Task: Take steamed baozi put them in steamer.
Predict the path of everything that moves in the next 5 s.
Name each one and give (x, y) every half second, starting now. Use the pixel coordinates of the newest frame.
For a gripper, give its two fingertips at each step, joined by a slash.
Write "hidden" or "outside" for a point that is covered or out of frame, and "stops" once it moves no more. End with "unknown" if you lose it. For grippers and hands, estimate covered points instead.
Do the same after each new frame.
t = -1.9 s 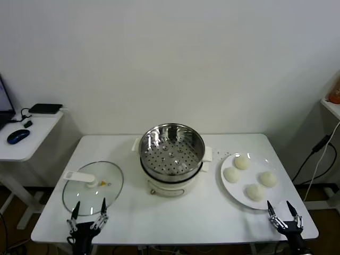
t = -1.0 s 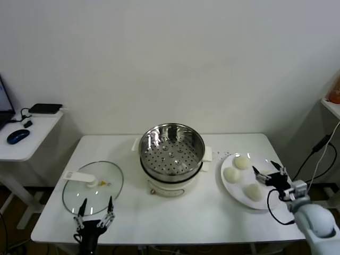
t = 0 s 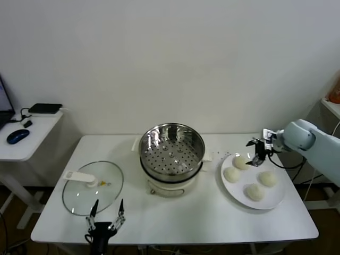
white baozi: (242, 162) (242, 162) (241, 162) (241, 162) (241, 162) (241, 155) (225, 147) (200, 139) (175, 130) (175, 134) (174, 138)
robot's right gripper: (248, 147)/(249, 165) (245, 143)/(248, 160) (243, 149)/(247, 165) (244, 152)/(248, 167) (244, 154)/(247, 166) (243, 147)/(246, 159) (222, 122)/(228, 135) (184, 117)/(195, 127) (170, 124)/(183, 130) (168, 132)/(181, 138) (165, 126)/(181, 134)

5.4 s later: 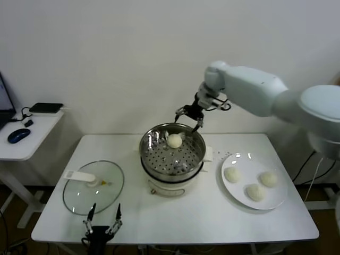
white baozi: (232, 174) (232, 174) (232, 174) (232, 174) (231, 174) (232, 162) (220, 141) (193, 131) (176, 141) (159, 151) (159, 152)
robot's right gripper: (182, 120)/(199, 131) (224, 129)/(234, 146) (237, 153)/(241, 170) (234, 163)/(236, 180) (233, 164)/(235, 177) (236, 157)/(238, 168) (223, 124)/(225, 136) (180, 121)/(181, 134) (165, 137)/(165, 149) (161, 139)/(161, 154) (180, 128)/(182, 145)

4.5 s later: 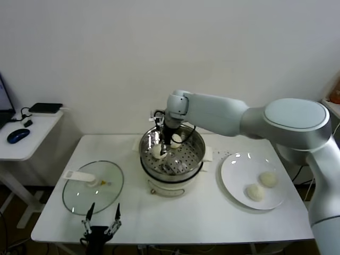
white baozi: (256, 192) (256, 192) (256, 192) (256, 192) (256, 192) (256, 192) (242, 168) (215, 148) (182, 152) (170, 166) (169, 166)
robot's right gripper: (161, 139)/(161, 154) (180, 128)/(182, 145) (232, 142)/(240, 159) (254, 168)/(262, 185) (253, 179)/(261, 197) (255, 183)/(261, 197) (248, 163)/(254, 175) (207, 134)/(218, 145) (172, 148)/(186, 154) (163, 161)/(176, 167) (178, 142)/(196, 153)

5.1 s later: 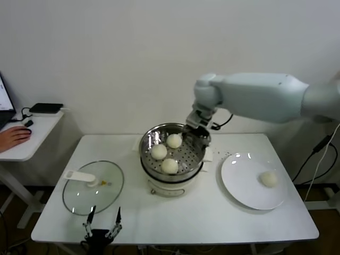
white baozi: (268, 179) (268, 179) (268, 179) (268, 179) (268, 179) (267, 176) (251, 157) (213, 138) (192, 141) (187, 151) (187, 154)
robot's right gripper: (187, 136)/(205, 149) (244, 137)/(257, 154) (268, 162)/(278, 180) (271, 169)/(278, 187) (270, 169)/(277, 186) (271, 171)/(275, 182) (254, 146)/(257, 157) (213, 120)/(215, 132) (192, 134)/(194, 146) (190, 145)/(192, 158) (191, 134)/(192, 152)

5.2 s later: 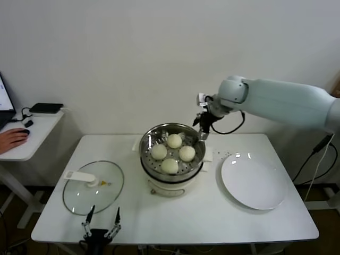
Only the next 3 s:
robot's right gripper: (195, 126)/(195, 143) (196, 116)/(188, 134) (211, 117)/(195, 131) (237, 168)/(218, 175) (251, 184)/(230, 188) (252, 191)/(231, 194) (249, 193)/(228, 196)

